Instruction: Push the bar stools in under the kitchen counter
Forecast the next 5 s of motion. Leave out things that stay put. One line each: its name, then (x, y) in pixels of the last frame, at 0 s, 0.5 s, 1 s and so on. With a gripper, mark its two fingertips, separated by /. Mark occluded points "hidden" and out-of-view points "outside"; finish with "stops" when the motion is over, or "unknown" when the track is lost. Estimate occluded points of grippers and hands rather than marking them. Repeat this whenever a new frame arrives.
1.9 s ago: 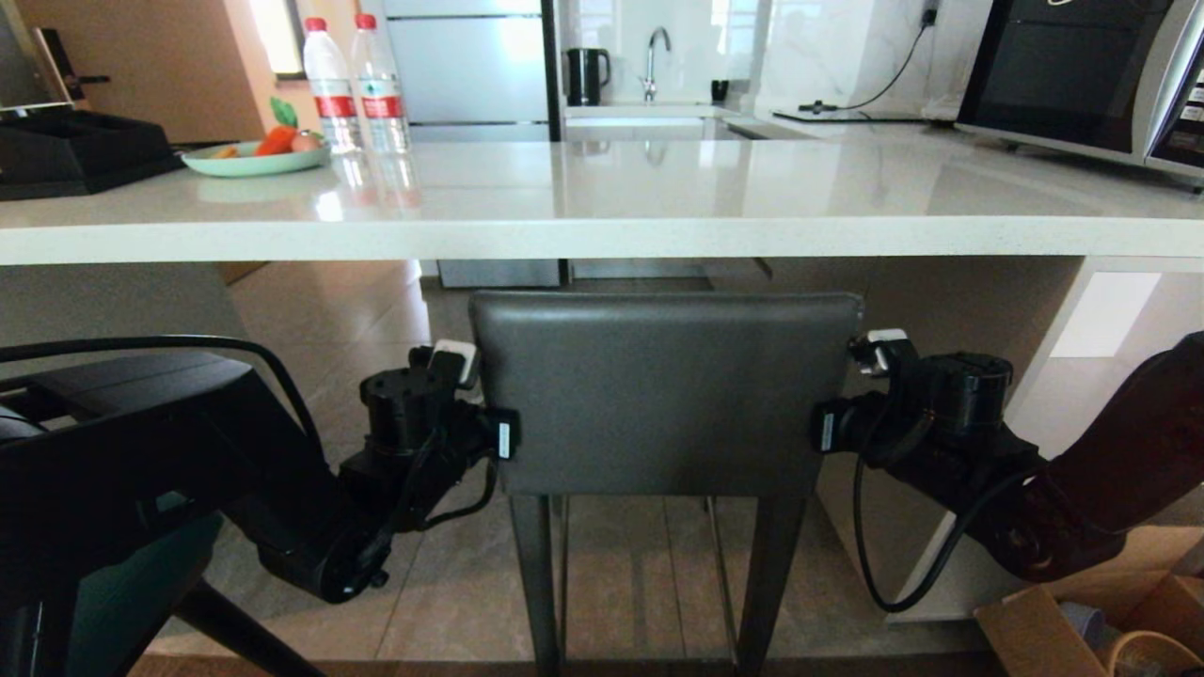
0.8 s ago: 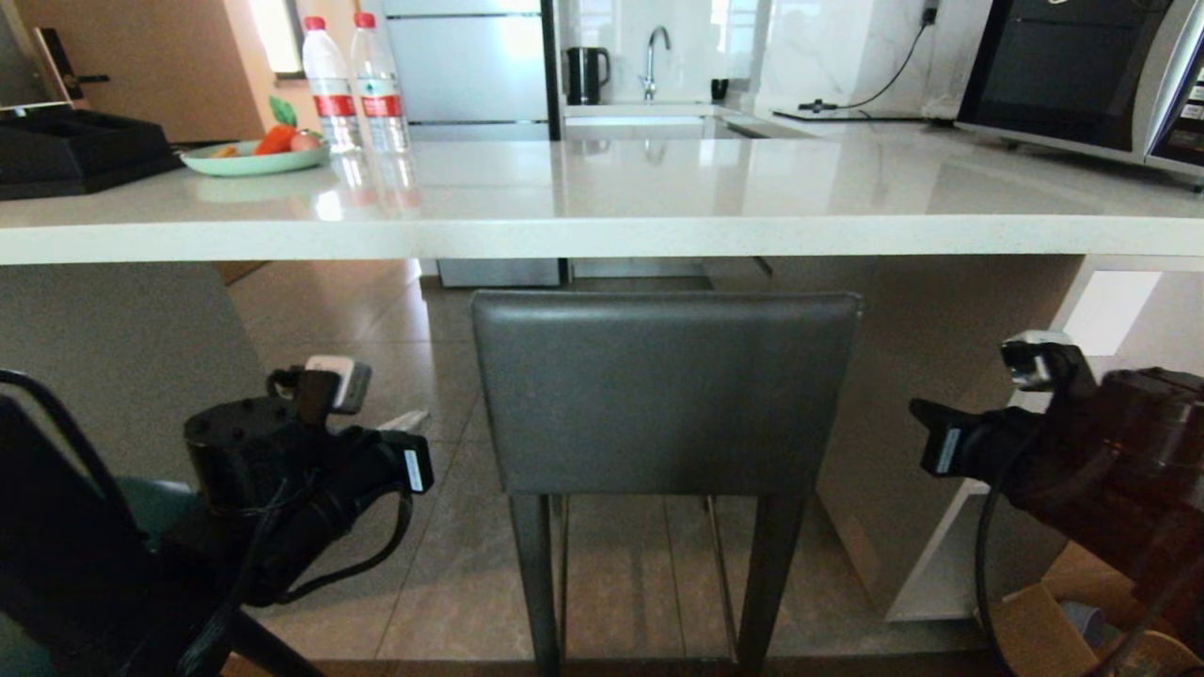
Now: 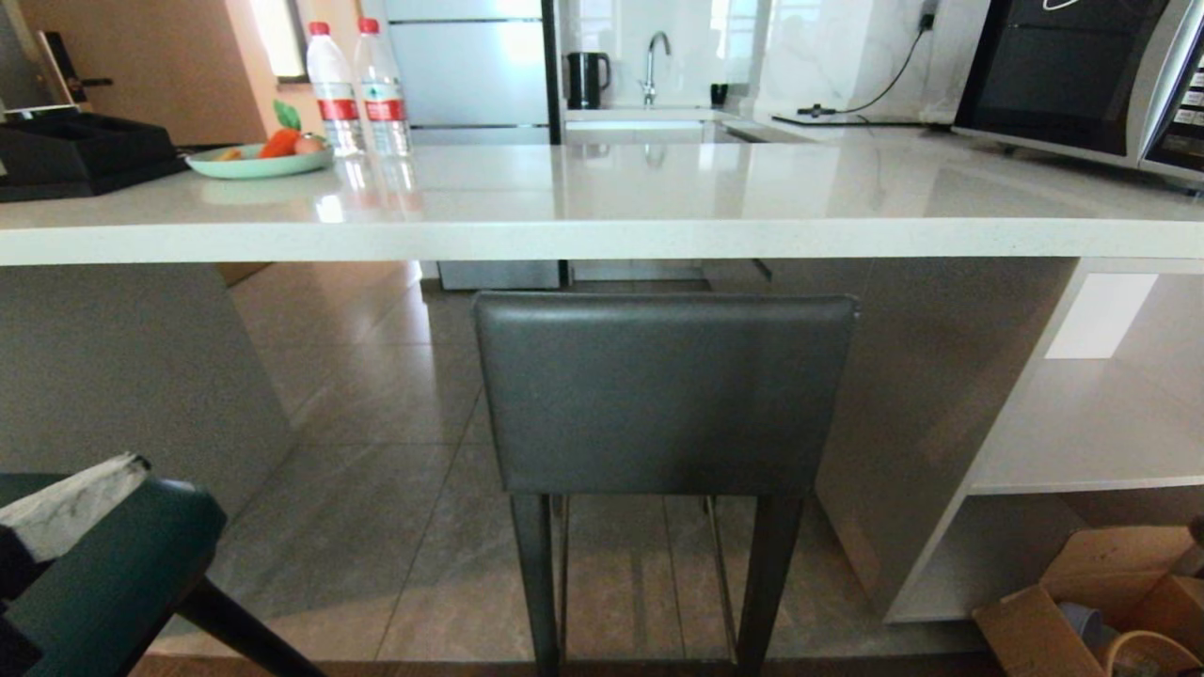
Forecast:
teal leather bar stool: (113, 574) (113, 574) (113, 574) (113, 574) (113, 574) (113, 574) (113, 574) (122, 561) (142, 535) (153, 526) (166, 523)
robot's left gripper: (147, 441)/(150, 442) outside outside outside outside outside stops
robot's right gripper: (1189, 504)/(1192, 503) outside outside outside outside stops

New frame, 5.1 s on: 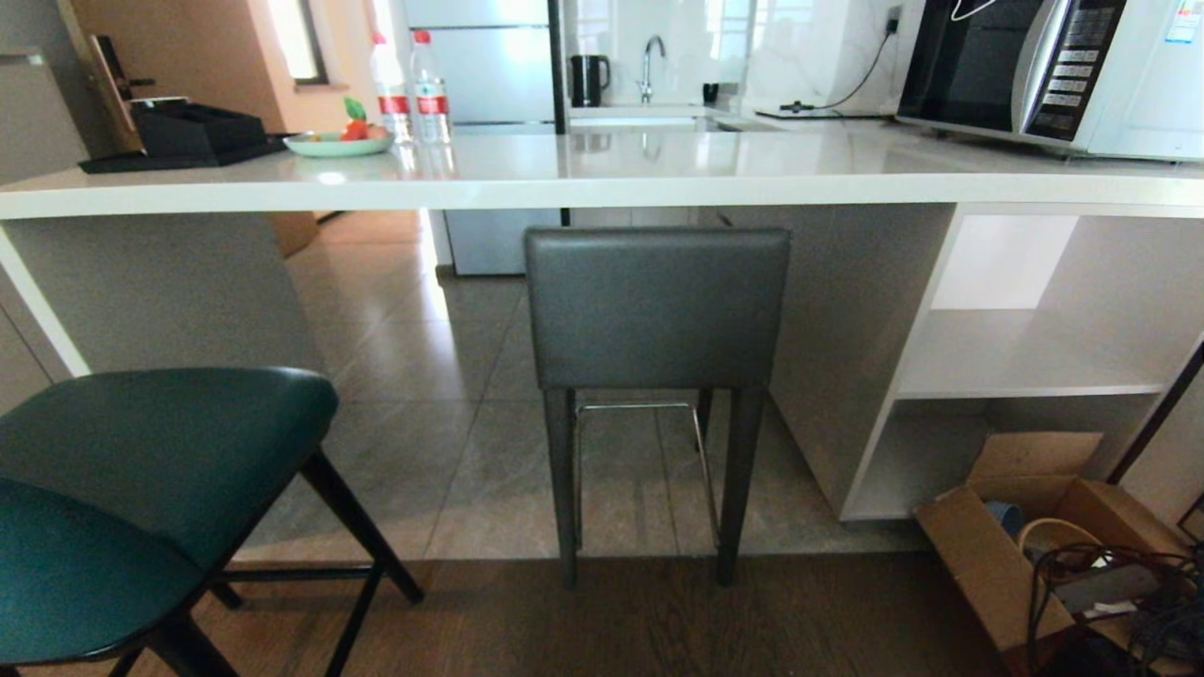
teal leather bar stool: (167, 523) (202, 523) (237, 523) (271, 525) (320, 528) (395, 530) (508, 530) (537, 530) stops

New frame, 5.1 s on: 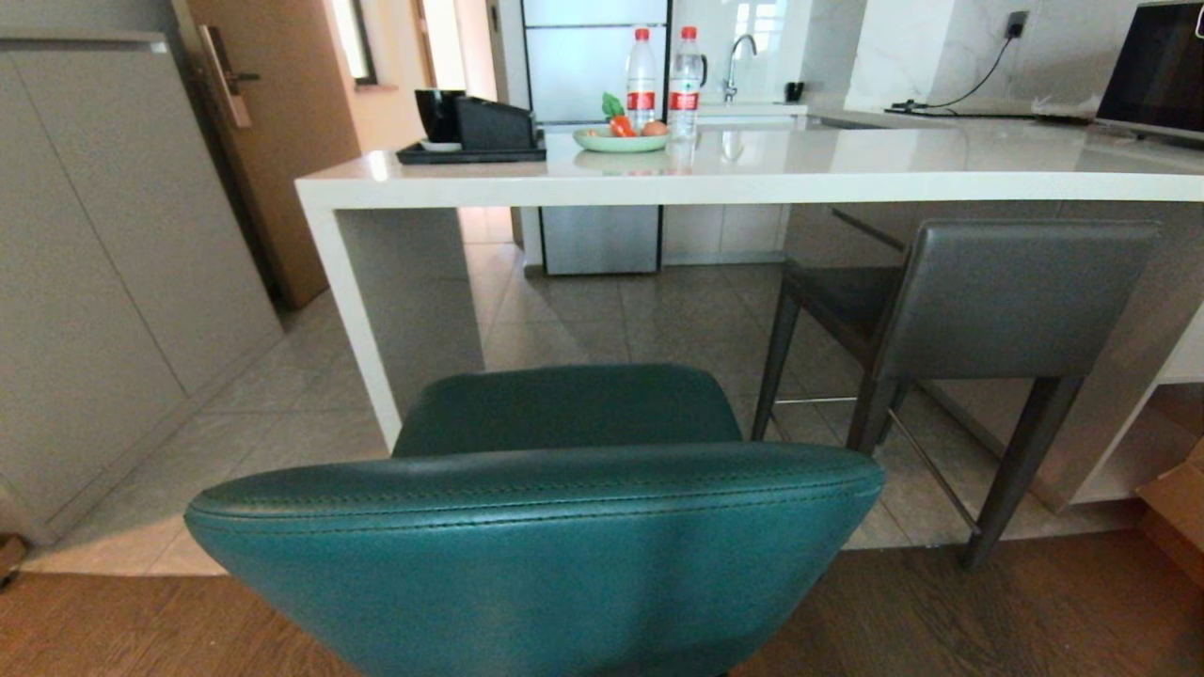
robot's left gripper: outside (112, 505)/(116, 507) (262, 468)/(265, 469) (283, 481)/(286, 481) (296, 490)/(298, 491) (307, 487)/(310, 488) (318, 474)/(321, 475) (321, 472)/(324, 473) (331, 471)/(333, 471) (340, 470)/(343, 470) (348, 476)/(351, 477)
robot's right gripper: outside outside (1016, 485)/(1018, 483) (893, 454)/(896, 452) (812, 456)/(815, 454) (777, 467)/(780, 466) (766, 453)/(769, 452) stops

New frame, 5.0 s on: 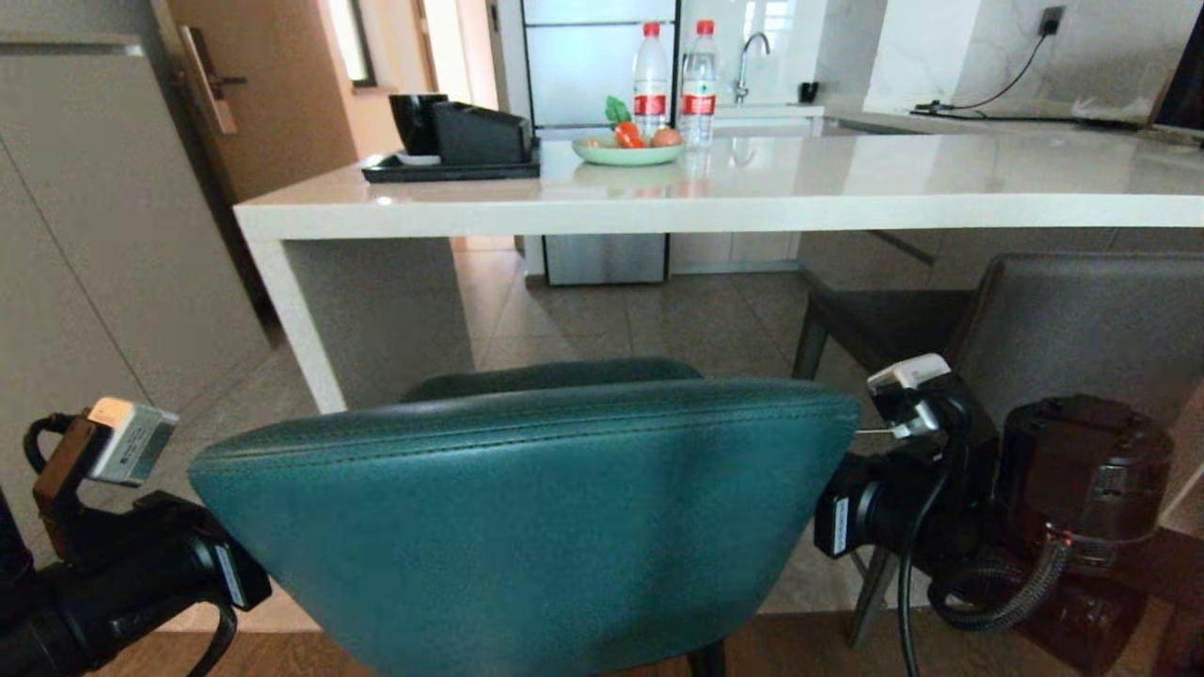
teal leather bar stool: (527, 521) (530, 521) (559, 515) (591, 508) (589, 508) (589, 508) (589, 508) (599, 499) (605, 496) (603, 496) (613, 492)
robot's left gripper: (348, 476)/(351, 477) (343, 486)/(346, 487) (357, 466)/(359, 467) (382, 459)/(384, 460) (343, 490)/(345, 491) (294, 519)/(298, 520) (331, 509)/(334, 509) (358, 491)/(362, 491) (368, 489)/(372, 489) (365, 481)/(369, 480) (388, 435)/(391, 435)
robot's right gripper: (765, 448)/(768, 446) (762, 461)/(765, 460) (765, 508)/(768, 506) (755, 507)/(757, 506) (810, 454)/(813, 453) (815, 348)/(817, 348) (771, 346)/(773, 346) (762, 334)/(765, 334) (736, 329)/(738, 329) (719, 340)/(721, 339) (730, 342)/(732, 342)

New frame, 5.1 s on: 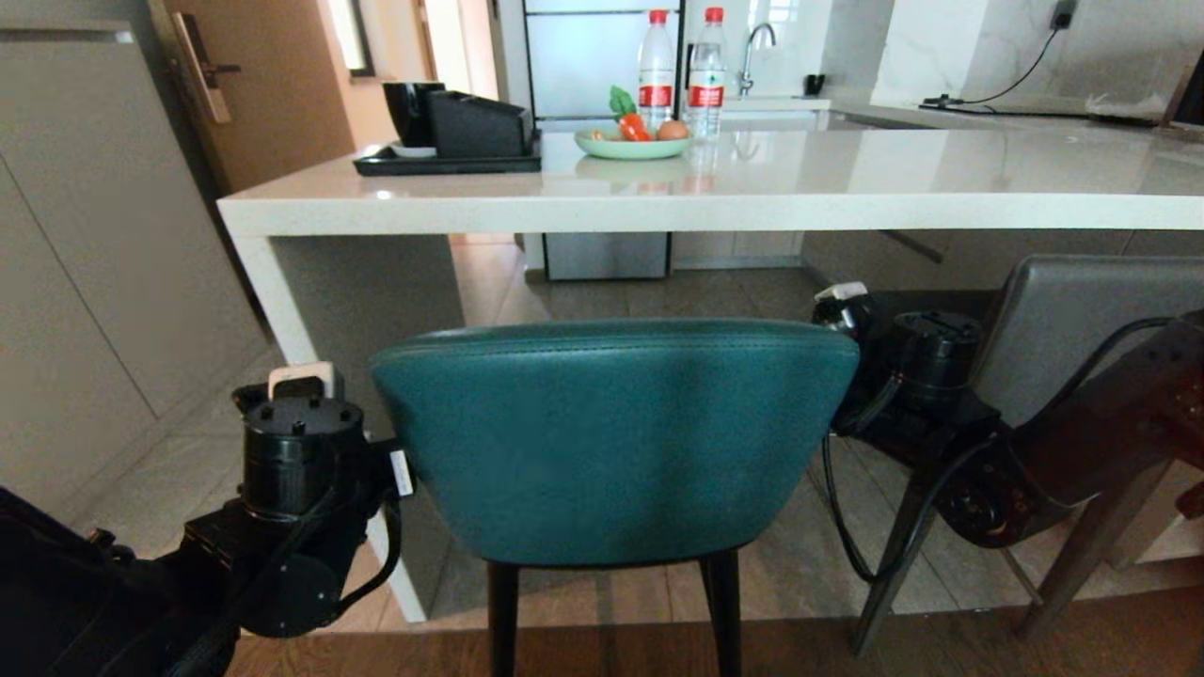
teal leather bar stool: (615, 491) (628, 489) (628, 489) (628, 489) (625, 486) (615, 474) (604, 462) (594, 445) (587, 428) (582, 417) (579, 412)
robot's left gripper: (389, 429)/(393, 429) (395, 399)/(398, 399) (378, 408)/(380, 408) (396, 385)/(399, 386) (417, 394)/(419, 394) (424, 395)/(426, 395) (431, 372)/(434, 373) (438, 344)/(441, 344) (437, 324)/(440, 324) stops
robot's right gripper: (736, 338)/(738, 337) (810, 319)/(813, 318) (888, 341)/(891, 341) (880, 388)/(884, 388) (829, 387)/(831, 387) (789, 370)/(792, 369) (773, 363)/(776, 363) (754, 334)/(756, 334) (737, 308)/(739, 308) (727, 294)/(729, 294) (732, 284)/(734, 284)

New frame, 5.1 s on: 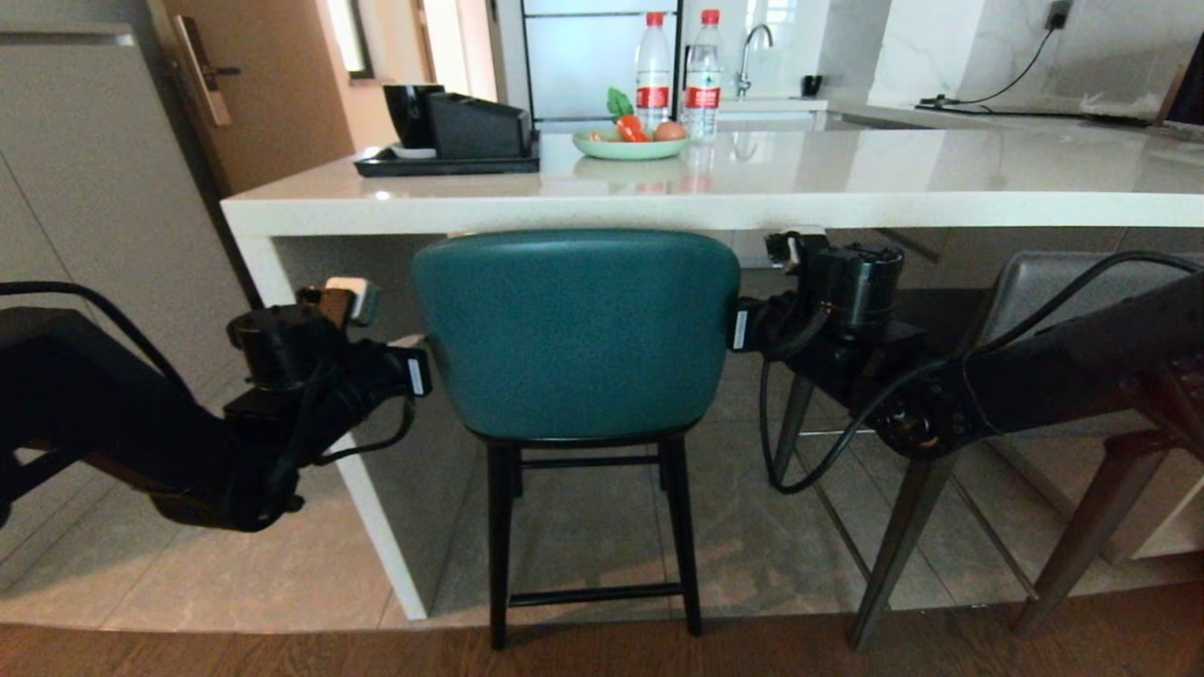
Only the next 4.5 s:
robot's left gripper: (423, 328)/(425, 328) (357, 322)/(360, 322) (205, 297)/(208, 297) (71, 616)/(73, 619) (31, 657)/(34, 660) (72, 666)/(76, 668) (24, 646)/(28, 649) (57, 646)/(61, 649) outside outside
robot's right gripper: (741, 288)/(743, 288) (825, 282)/(828, 282) (1095, 327)/(1099, 327) outside outside outside outside outside outside outside

